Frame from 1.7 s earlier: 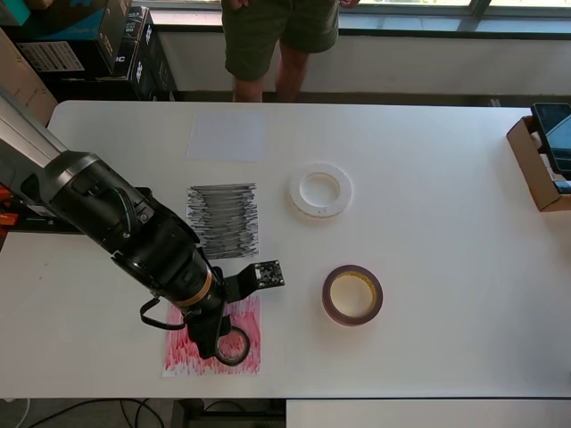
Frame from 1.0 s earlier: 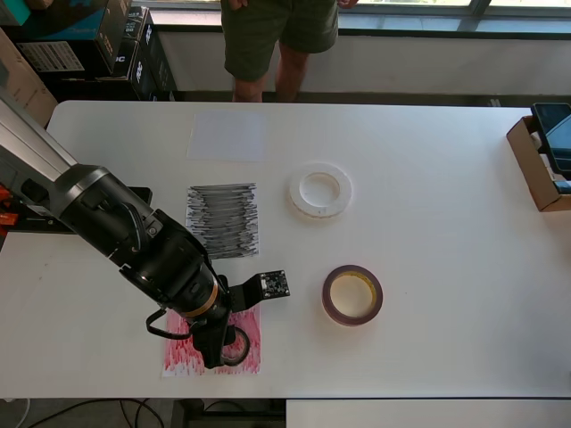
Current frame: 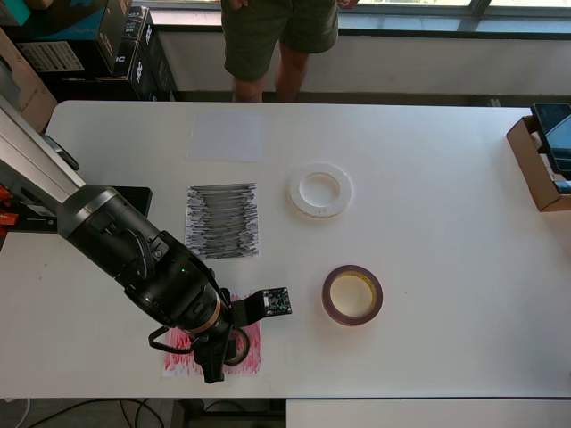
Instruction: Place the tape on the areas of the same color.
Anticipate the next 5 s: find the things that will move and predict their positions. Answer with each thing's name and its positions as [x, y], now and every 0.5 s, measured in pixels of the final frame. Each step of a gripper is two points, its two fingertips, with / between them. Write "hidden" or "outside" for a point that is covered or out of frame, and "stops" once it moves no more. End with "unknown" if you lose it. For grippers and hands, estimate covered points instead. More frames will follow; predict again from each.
black tape roll: [232, 346] [232, 346] [232, 346] [232, 346] [232, 346] [231, 346] [228, 347] [234, 316] [244, 276] [251, 240] [247, 217]
robot's right gripper: [224, 324]/[227, 344] [229, 322]/[233, 342] [224, 318]/[228, 337] [223, 323]/[226, 342] [226, 320]/[229, 339] [224, 319]/[227, 337] [226, 324]/[227, 334] [226, 326]/[227, 331] [229, 289]/[230, 294] [250, 217]/[251, 221] [245, 202]/[247, 205]

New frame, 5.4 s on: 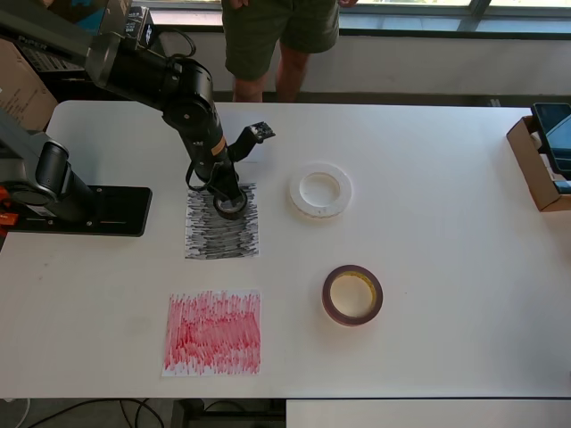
black tape roll: [230, 203] [220, 209] [223, 209] [221, 215] stops
dark red tape roll: [352, 295] [352, 295] [352, 295] [352, 295] [352, 295] [352, 295] [352, 295] [352, 295] [352, 295] [352, 295] [337, 291]
robot's right gripper: [224, 190]/[226, 193] [215, 195]/[217, 198] [217, 196]/[219, 199] [213, 200]/[215, 204] [214, 196]/[220, 204] [252, 209]/[257, 220] [328, 253]/[333, 266] [353, 263]/[362, 281] [340, 269]/[349, 286] [335, 268]/[343, 284] [337, 278]/[339, 283]

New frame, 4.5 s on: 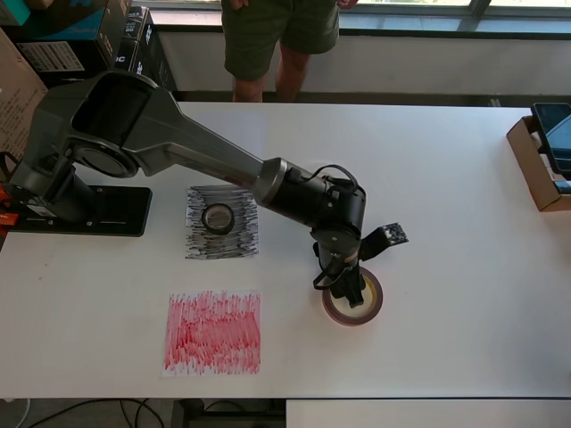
dark red tape roll: [352, 295] [337, 291] [322, 288] [250, 303] [208, 309] [211, 313] [213, 314] [204, 320] [199, 325] [200, 327] [203, 328]
robot's right gripper: [335, 268]/[343, 284] [337, 278]/[339, 283] [319, 252]/[322, 257] [230, 271]/[233, 276] [203, 277]/[205, 282] [201, 283]/[203, 288] [214, 285]/[216, 291] [201, 290]/[203, 295] [198, 293]/[200, 299] [196, 293]/[200, 311] [238, 258]/[246, 276]

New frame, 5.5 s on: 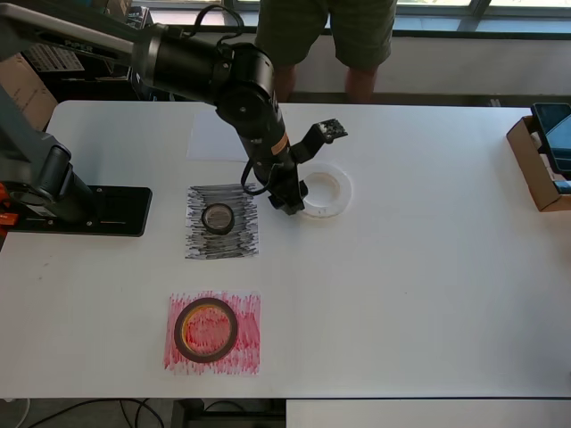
white tape roll: [320, 190] [320, 190] [320, 190] [320, 190] [321, 189] [315, 161] [291, 118] [254, 116] [230, 123] [227, 134] [226, 136]
robot's right gripper: [283, 187]/[293, 201] [315, 160]/[330, 171] [306, 165]/[319, 174] [301, 170]/[312, 179] [296, 176]/[301, 181] [305, 129]/[310, 134] [264, 100]/[270, 104] [221, 102]/[227, 104] [212, 108]/[218, 111] [204, 122]/[210, 124] [201, 120]/[214, 126]

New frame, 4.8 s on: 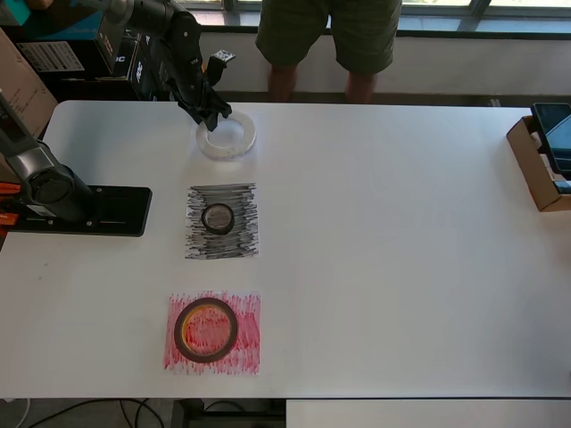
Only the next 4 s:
robot's right gripper: [204, 122]/[211, 125] [200, 119]/[216, 126] [235, 71]/[252, 80] outside/[287, 10] [247, 26]/[258, 23] [191, 83]/[189, 77] [162, 141]/[162, 141] [157, 145]/[157, 145] [157, 145]/[157, 145]

